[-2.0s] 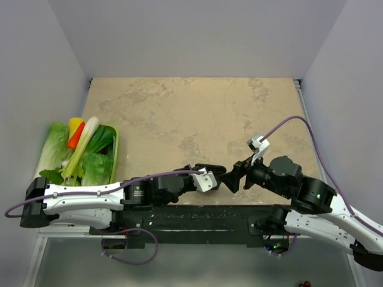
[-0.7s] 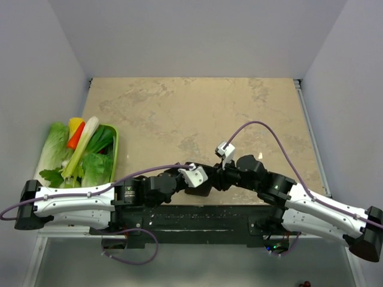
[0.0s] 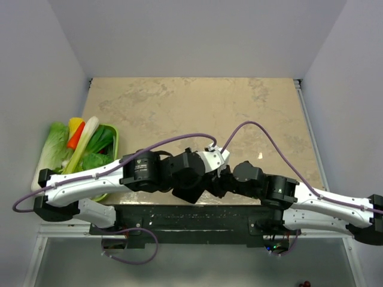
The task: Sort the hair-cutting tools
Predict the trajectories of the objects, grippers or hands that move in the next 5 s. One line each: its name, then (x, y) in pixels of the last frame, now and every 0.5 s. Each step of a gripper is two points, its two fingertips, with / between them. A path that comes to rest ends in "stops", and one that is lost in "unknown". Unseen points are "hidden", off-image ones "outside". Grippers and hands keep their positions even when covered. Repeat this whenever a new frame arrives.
black zippered case: (196, 181) (193, 176) (195, 177) (198, 176) (207, 173) (215, 172) (218, 173) (219, 174) (219, 176) stops
robot's left gripper: (187, 164)/(187, 164) (186, 160)/(186, 160) (189, 165)/(190, 165) (191, 172)/(191, 172) (205, 167)/(205, 167) (212, 166)/(212, 166) (219, 170)/(220, 170) (216, 169)/(216, 169) (212, 169)/(213, 170) (205, 167)/(206, 167) (208, 168)/(208, 168)
robot's right gripper: (199, 185)/(201, 183) (196, 180)/(198, 178) (197, 181)/(199, 179) (202, 183)/(205, 181) (220, 174)/(223, 172) (216, 176)/(231, 166) (227, 154)/(228, 154) (220, 158)/(220, 158) (216, 165)/(216, 165) (215, 165)/(215, 165) (218, 166)/(218, 166)

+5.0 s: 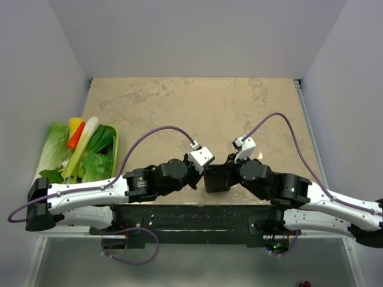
black zippered case: (218, 178) (218, 178) (218, 176) (217, 176) (217, 176) (218, 176) (218, 177) (218, 187) (218, 188) (227, 175) (235, 171)
robot's left gripper: (208, 168)/(208, 168) (209, 167)/(209, 168) (209, 167)/(209, 167) (208, 168)/(208, 168) (207, 168)/(207, 168) (213, 170)/(213, 170) (213, 172)/(214, 172) (221, 174)/(221, 174) (225, 172)/(225, 172) (233, 163)/(233, 163) (241, 154)/(241, 154)
robot's right gripper: (218, 166)/(218, 166) (213, 168)/(213, 168) (212, 166)/(212, 166) (210, 165)/(210, 165) (211, 167)/(211, 167) (215, 170)/(215, 170) (212, 173)/(212, 173) (221, 168)/(223, 167) (230, 165)/(246, 160) (227, 178)/(242, 169) (225, 174)/(242, 166)

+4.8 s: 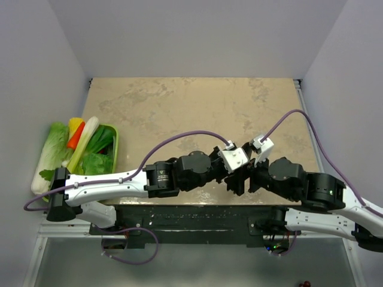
black zippered case: (237, 170) (232, 172) (227, 174) (223, 175) (223, 176) (223, 177) (220, 175) (212, 161) (199, 123) (200, 130) (202, 136)
robot's left gripper: (238, 158)/(238, 158) (241, 153)/(241, 153) (240, 152)/(240, 152) (235, 150)/(235, 150) (223, 142)/(223, 142) (208, 137)/(208, 137) (204, 140)/(205, 140) (163, 112)/(187, 122) (165, 134)/(185, 145) (168, 141)/(186, 155) (168, 144)/(186, 157)
robot's right gripper: (224, 179)/(239, 169) (223, 170)/(241, 162) (218, 169)/(235, 160) (224, 163)/(227, 161) (216, 169)/(219, 166) (219, 168)/(221, 166) (219, 170)/(222, 167) (208, 150)/(211, 148) (200, 111)/(203, 111) (203, 121)/(205, 122) (202, 125)/(213, 130)

